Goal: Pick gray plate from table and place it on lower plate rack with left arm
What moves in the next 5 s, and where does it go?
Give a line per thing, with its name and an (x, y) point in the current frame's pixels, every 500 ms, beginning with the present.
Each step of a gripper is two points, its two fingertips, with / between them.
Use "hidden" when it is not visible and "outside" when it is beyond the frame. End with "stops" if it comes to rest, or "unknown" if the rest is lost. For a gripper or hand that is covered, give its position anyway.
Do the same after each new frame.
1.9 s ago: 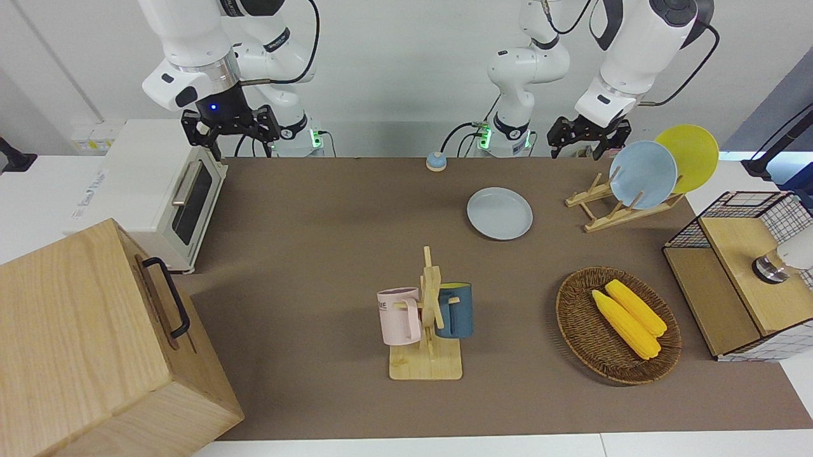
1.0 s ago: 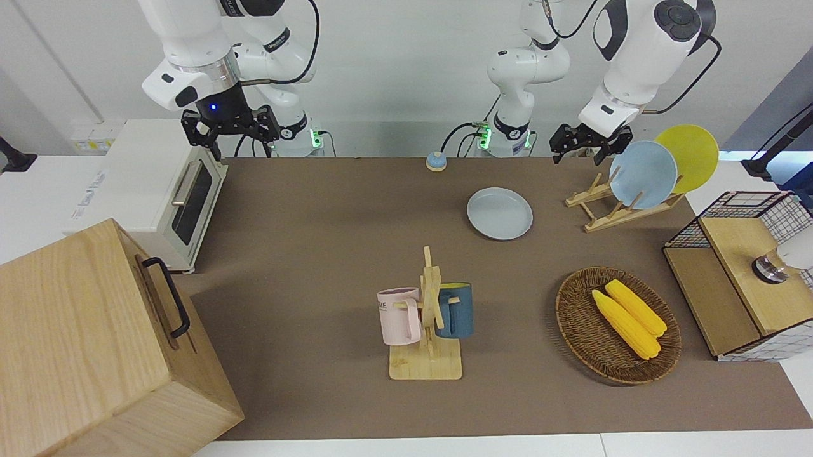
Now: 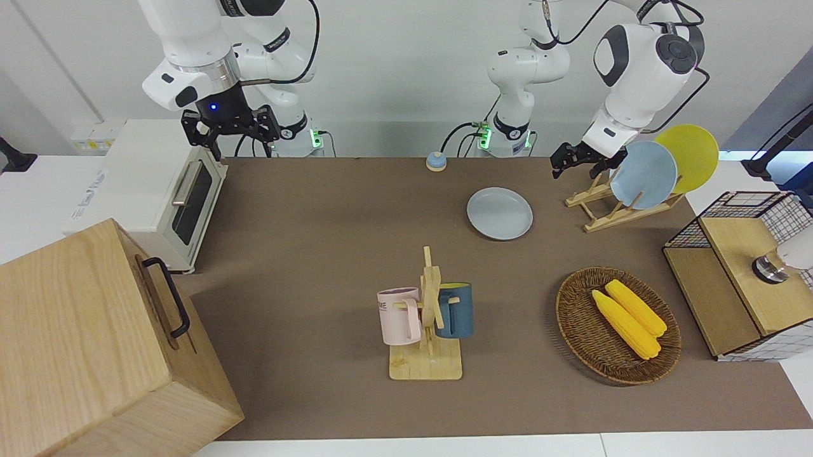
gray plate: (499, 213) (499, 213) (499, 213) (499, 213) (499, 213) (494, 213) (492, 213) (494, 210) (514, 185) (538, 166) (559, 157)
robot's left gripper: (547, 181)/(579, 181) (527, 190)/(557, 190) (518, 194)/(549, 195) (513, 205)/(542, 205) (507, 211)/(534, 210) (518, 213)/(521, 213) (520, 213)/(520, 213) (528, 201)/(528, 201) (544, 179)/(545, 179) (574, 156)/(575, 156) (599, 148)/(599, 148)

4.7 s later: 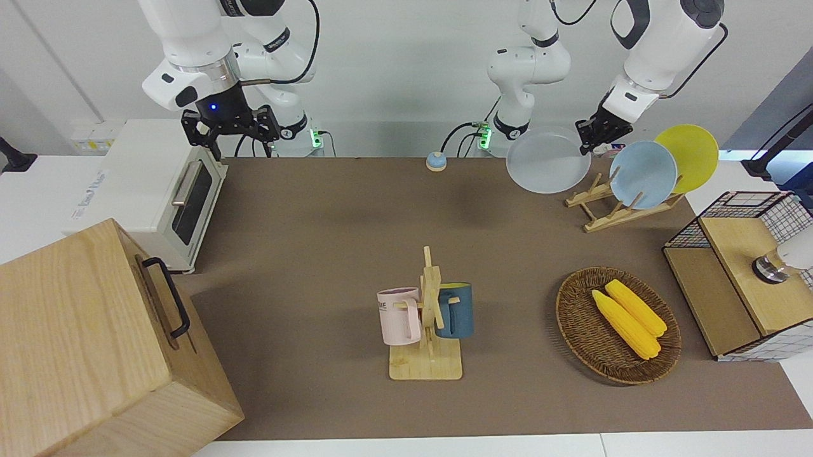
gray plate: (549, 159) (569, 156) (589, 152) (605, 151) (609, 156) (609, 163) (604, 173) (602, 179) (601, 184) (601, 189) (603, 192)
robot's left gripper: (586, 151)/(586, 151) (613, 144)/(613, 144) (636, 134)/(637, 134) (639, 130)/(640, 130) (639, 134)/(640, 134) (635, 140)/(636, 140) (626, 148)/(627, 147) (622, 155)/(623, 155) (619, 161)/(621, 160) (604, 172)/(632, 151) (592, 175)/(625, 151)

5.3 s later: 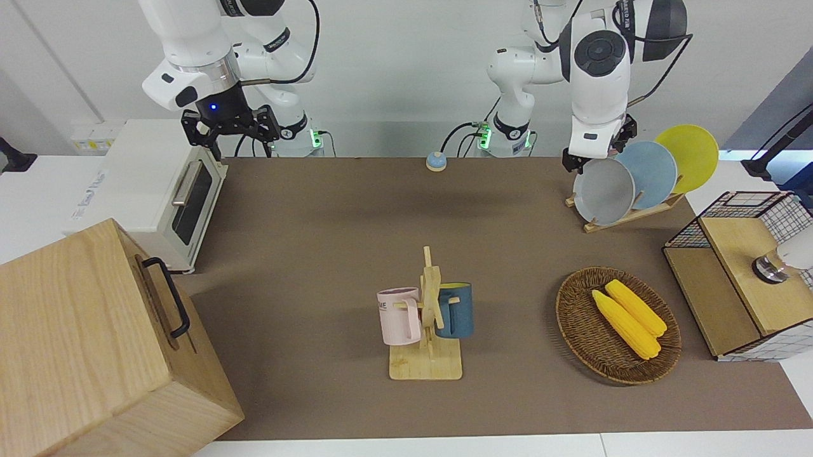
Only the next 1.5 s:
robot's left gripper: (581, 170)/(617, 150) (574, 154)/(613, 146) (565, 148)/(607, 151) (565, 148)/(607, 151)

